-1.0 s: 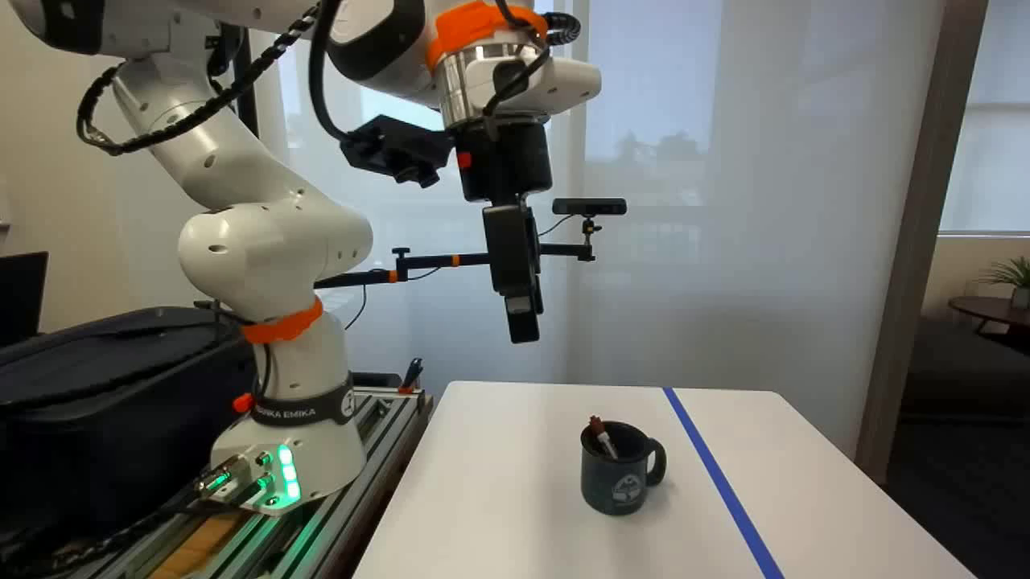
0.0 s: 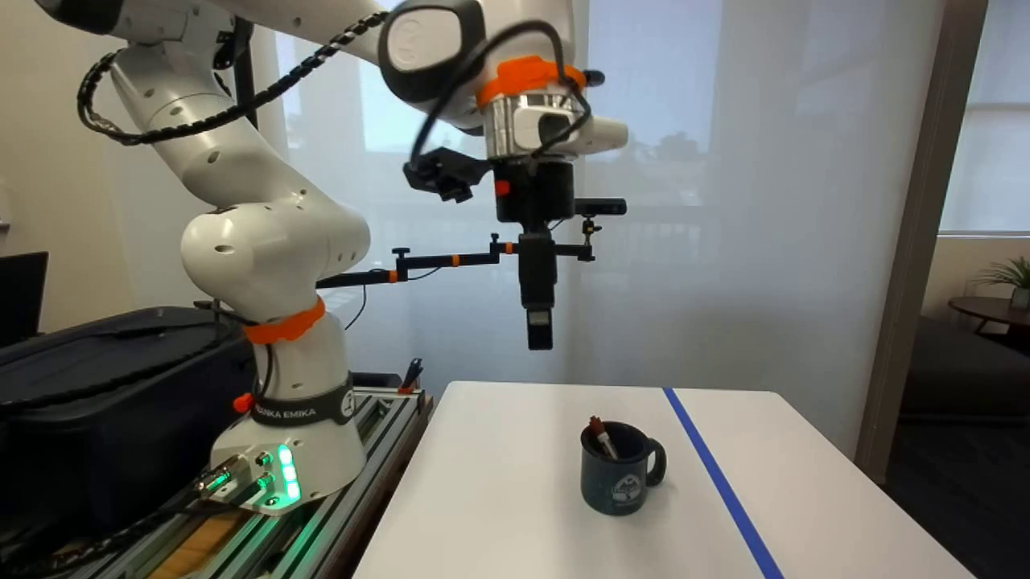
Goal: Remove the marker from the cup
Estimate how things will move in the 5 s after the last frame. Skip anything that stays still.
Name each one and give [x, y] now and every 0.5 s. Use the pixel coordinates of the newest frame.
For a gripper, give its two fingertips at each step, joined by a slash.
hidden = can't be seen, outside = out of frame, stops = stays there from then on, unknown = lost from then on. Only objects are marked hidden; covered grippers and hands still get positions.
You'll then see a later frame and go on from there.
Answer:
gripper: [540, 349]/[540, 326] [573, 358]/[576, 337] [605, 389]/[610, 365] [611, 385]/[620, 364] [597, 394]/[618, 374] [598, 405]/[627, 385] [598, 416]/[630, 395] [597, 435]/[628, 414] [596, 440]/[618, 425] [597, 444]/[616, 431] [600, 454]/[618, 441]

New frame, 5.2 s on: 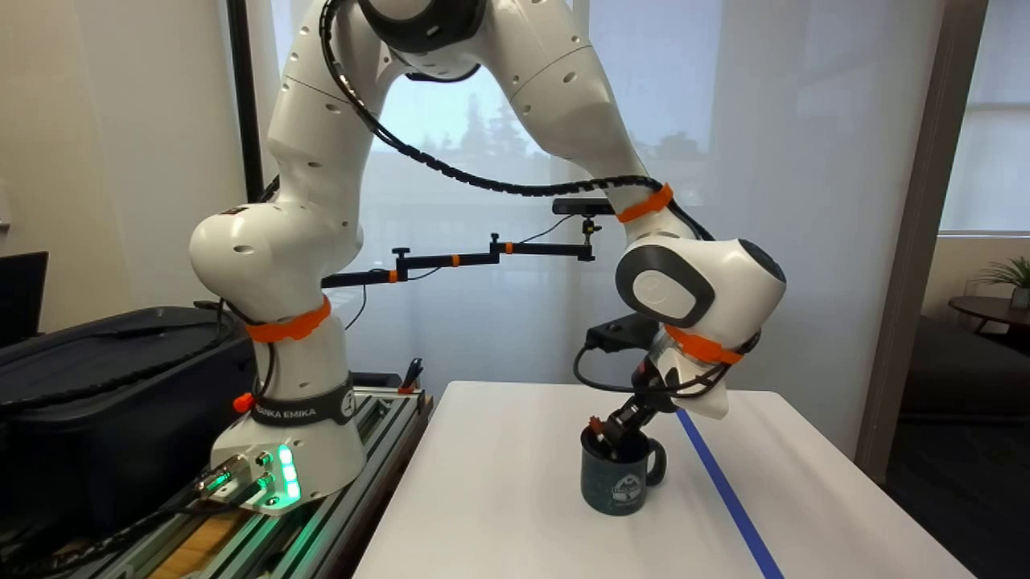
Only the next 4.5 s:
marker with red cap: [613, 454] [616, 446] [611, 404] [594, 357] [575, 353] [575, 395] [575, 421] [575, 429] stops
gripper: [603, 452]/[614, 443] [605, 444]/[611, 440] [600, 400]/[605, 396] [584, 353]/[587, 348] [567, 352]/[566, 347] [570, 398]/[567, 392] [572, 433]/[565, 422] [578, 425]/[558, 401] [585, 376]/[568, 360] [581, 377]/[564, 361]

